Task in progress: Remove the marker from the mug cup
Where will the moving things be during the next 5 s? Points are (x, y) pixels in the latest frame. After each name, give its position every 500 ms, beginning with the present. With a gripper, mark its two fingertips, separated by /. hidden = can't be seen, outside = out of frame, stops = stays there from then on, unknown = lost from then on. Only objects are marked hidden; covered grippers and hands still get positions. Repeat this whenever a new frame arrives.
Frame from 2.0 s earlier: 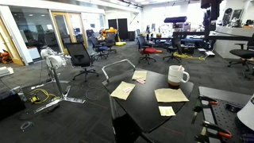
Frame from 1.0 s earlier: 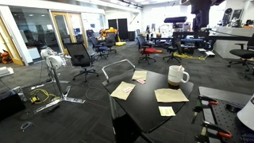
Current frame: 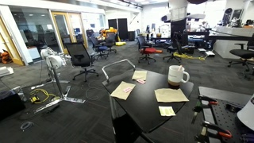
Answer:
gripper: (175, 48)/(182, 52) (175, 48)/(182, 52) (176, 50)/(182, 54) (178, 54)/(182, 57) (176, 60)/(180, 62) (176, 64)/(179, 66) (177, 65)/(180, 66) (178, 65)/(181, 67) (178, 67)/(181, 68) stops

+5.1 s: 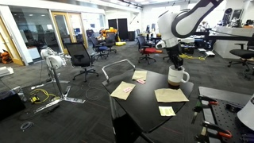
orange and white marker: (176, 73) (176, 73) (177, 70) (179, 60) (178, 54) (172, 57) (166, 70) (160, 82) (154, 89) (146, 93) (142, 93)
gripper: (177, 68)/(180, 70) (178, 69)/(178, 70) (177, 68)/(178, 68) (179, 58)/(180, 59) (181, 47)/(182, 48) (177, 48)/(178, 48) (172, 61)/(172, 62) (167, 79)/(167, 80) (160, 85)/(160, 86) (152, 91)/(152, 92) (147, 91)/(146, 92)

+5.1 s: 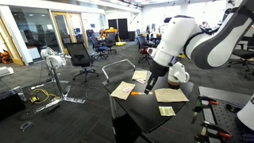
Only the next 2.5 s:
orange and white marker: (142, 93) (140, 96) (139, 104) stops
gripper: (146, 91)/(146, 92) (143, 94)/(143, 95) (142, 98)/(141, 101) (145, 96)/(141, 104) (156, 90)/(151, 102) (166, 73)/(161, 83)

